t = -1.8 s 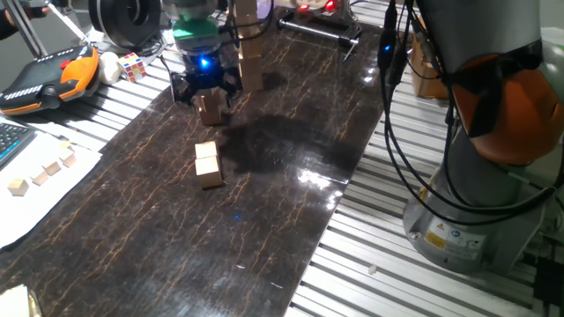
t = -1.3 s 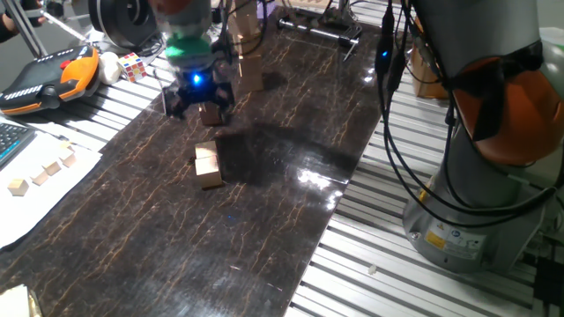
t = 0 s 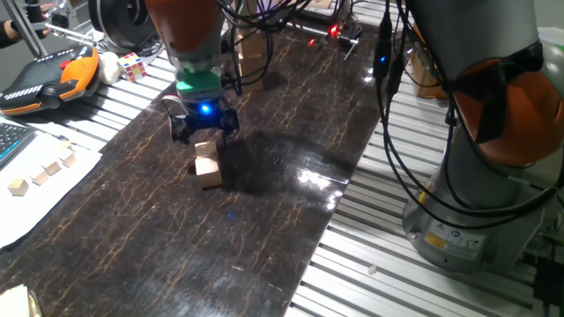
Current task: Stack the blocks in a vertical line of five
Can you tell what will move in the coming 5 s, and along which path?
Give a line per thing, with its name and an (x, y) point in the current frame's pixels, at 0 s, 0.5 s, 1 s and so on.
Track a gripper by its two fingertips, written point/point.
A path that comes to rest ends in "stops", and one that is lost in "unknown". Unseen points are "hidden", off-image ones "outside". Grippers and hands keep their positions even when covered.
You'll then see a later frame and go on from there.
wooden block: (207, 156) (207, 156) (208, 155) (210, 151) (209, 143) (207, 118) (209, 87) (213, 71) (211, 67) (210, 66) (205, 60)
gripper: (188, 146)/(224, 140) (190, 150)/(225, 143) (193, 153)/(228, 147) (200, 155)/(223, 151) (199, 148)/(220, 143) (196, 128)/(218, 123) (198, 101)/(220, 97) (201, 77)/(224, 73) (201, 68)/(223, 65) (201, 68)/(222, 65) (195, 60)/(217, 57)

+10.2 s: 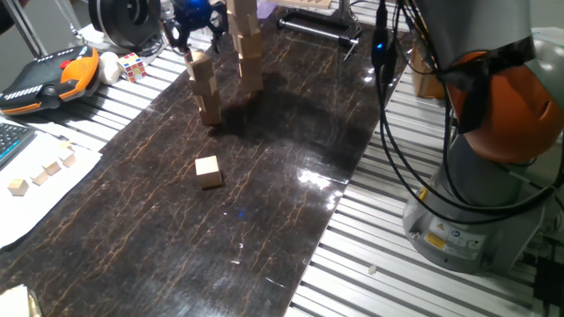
gripper: (190, 59)/(215, 52) (202, 67)/(218, 62) (214, 82)/(214, 82) (214, 86)/(214, 85) (214, 86)/(215, 86) (206, 94)/(207, 94) (181, 115)/(198, 108) (170, 137)/(206, 124) (174, 153)/(211, 141) (180, 161)/(216, 149) (184, 166)/(220, 154)

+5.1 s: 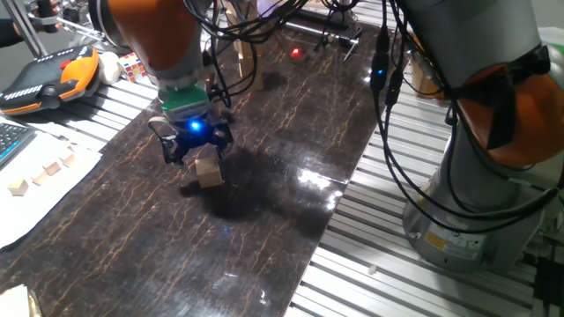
wooden block: (208, 172) (208, 172) (207, 171) (204, 169) (201, 159) (198, 136) (195, 113) (193, 97) (195, 94) (189, 72) (189, 53)
gripper: (184, 167)/(220, 155) (184, 170)/(220, 160) (183, 174)/(218, 165) (190, 175)/(212, 168) (188, 164)/(209, 156) (183, 136)/(204, 126) (185, 110)/(206, 100) (181, 100)/(202, 90) (181, 100)/(201, 89) (177, 77)/(198, 67) (176, 57)/(197, 47)

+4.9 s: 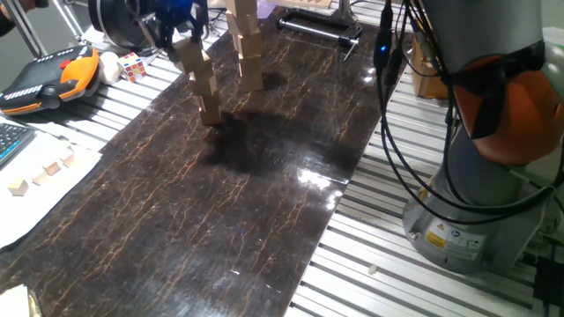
wooden block: (189, 55) (189, 45) (191, 41) (189, 42) (190, 44) stops
gripper: (176, 60)/(197, 50) (179, 47)/(197, 37) (183, 44)/(198, 33) (182, 45)/(195, 34) (182, 48)/(195, 36) stops

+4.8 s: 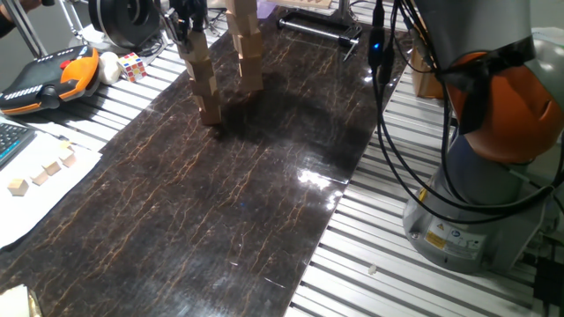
gripper: (187, 50)/(198, 38) (186, 50)/(198, 38) (186, 50)/(198, 39) (186, 50)/(198, 38) (187, 51)/(199, 39) (187, 51)/(199, 39) (187, 51)/(199, 39) (186, 52)/(200, 38) (184, 51)/(200, 36) (177, 39)/(197, 24) (177, 37)/(190, 28)

